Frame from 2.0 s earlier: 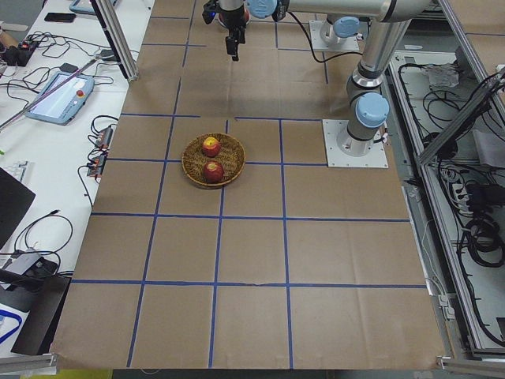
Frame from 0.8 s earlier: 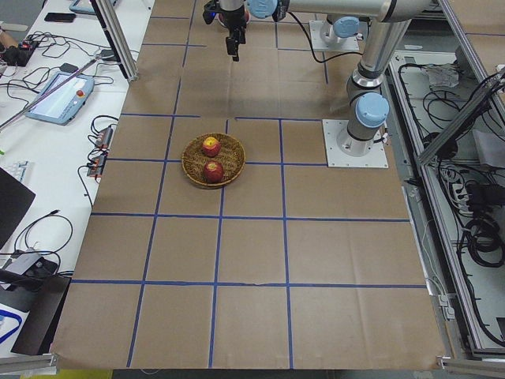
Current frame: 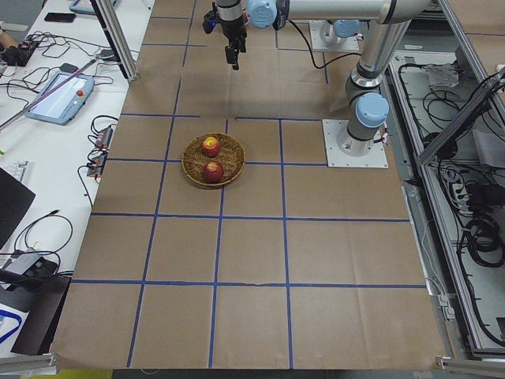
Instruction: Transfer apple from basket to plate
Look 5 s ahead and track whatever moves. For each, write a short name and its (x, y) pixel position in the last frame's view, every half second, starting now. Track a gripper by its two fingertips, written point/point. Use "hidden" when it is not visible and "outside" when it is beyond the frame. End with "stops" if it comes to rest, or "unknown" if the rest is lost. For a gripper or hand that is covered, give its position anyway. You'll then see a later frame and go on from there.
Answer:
red-yellow apple: (211, 146) (211, 146) (211, 146) (211, 146) (211, 144) (218, 110) (224, 73) stops
right gripper: (235, 69)/(235, 58) (225, 100)/(226, 88) (215, 130)/(217, 117) (207, 153)/(210, 141) (206, 150)/(211, 141) (212, 115)/(218, 106) (220, 77)/(224, 70) (221, 78)/(225, 70) (221, 77)/(225, 68) (219, 64)/(224, 53) (225, 63)/(227, 52)

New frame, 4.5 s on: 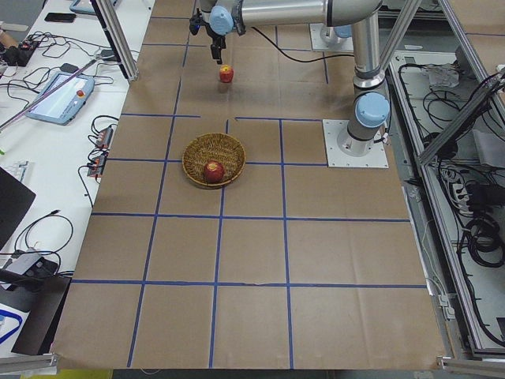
right gripper: (219, 64)/(223, 53) (224, 63)/(227, 52) (230, 62)/(231, 51) (234, 61)/(234, 50) stops
left gripper: outside outside outside (226, 59)/(226, 48) (225, 69)/(226, 58) (224, 78)/(226, 68) (225, 62)/(227, 52) (228, 33)/(228, 25) (230, 23)/(231, 16) (232, 20)/(233, 13) (232, 18)/(233, 9)

